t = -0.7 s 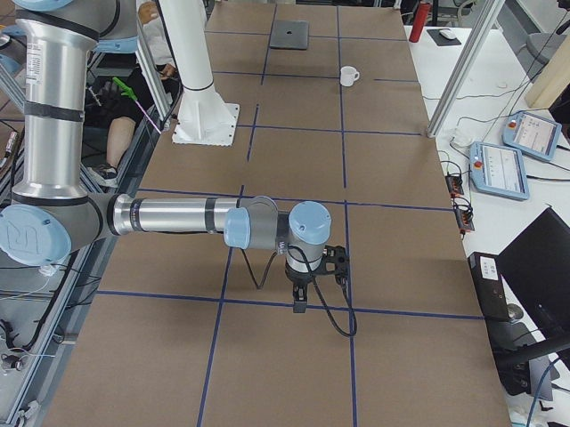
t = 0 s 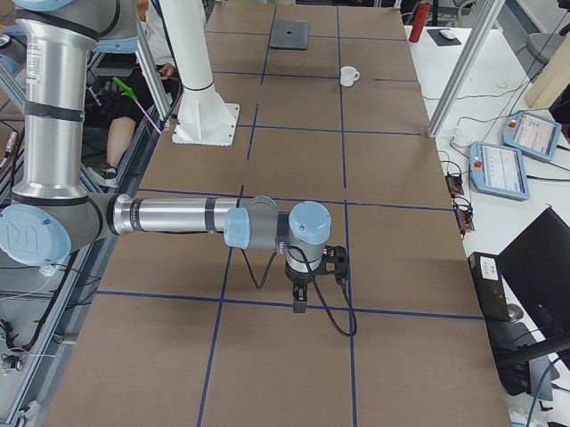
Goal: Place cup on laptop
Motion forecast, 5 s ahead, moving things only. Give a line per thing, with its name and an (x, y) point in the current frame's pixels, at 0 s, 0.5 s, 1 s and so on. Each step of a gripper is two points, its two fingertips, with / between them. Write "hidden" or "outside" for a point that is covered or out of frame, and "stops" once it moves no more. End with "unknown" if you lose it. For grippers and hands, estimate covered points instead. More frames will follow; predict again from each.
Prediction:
white mug: (348, 77) (348, 77) (348, 77) (348, 77) (348, 77) (348, 77) (347, 77) (350, 73) (351, 53) (340, 34) (318, 16)
right gripper: outside outside (341, 22)/(341, 19) (359, 44)/(359, 41) (368, 65)/(367, 61) (365, 76)/(365, 73) (359, 79)/(358, 77) (360, 76)/(360, 74) (360, 57)/(360, 55) (349, 38)/(349, 36) (327, 20)/(327, 18)

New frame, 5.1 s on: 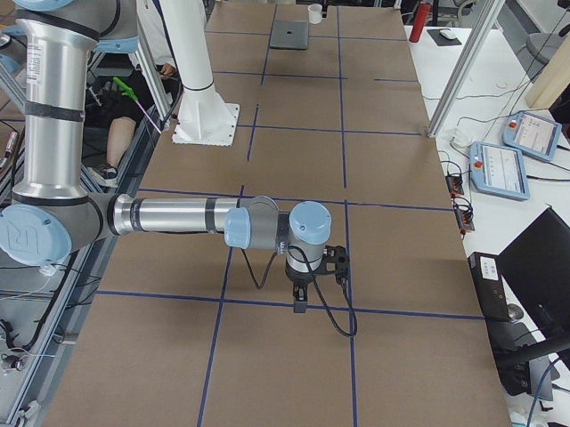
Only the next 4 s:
white mug: (315, 13) (305, 17) (294, 20) (289, 24) stops
right gripper: (324, 18)/(324, 16) (313, 21)/(313, 19) (302, 24)/(302, 22) (298, 27)/(298, 25) (297, 27)/(297, 25) (297, 28)/(297, 25) outside outside outside

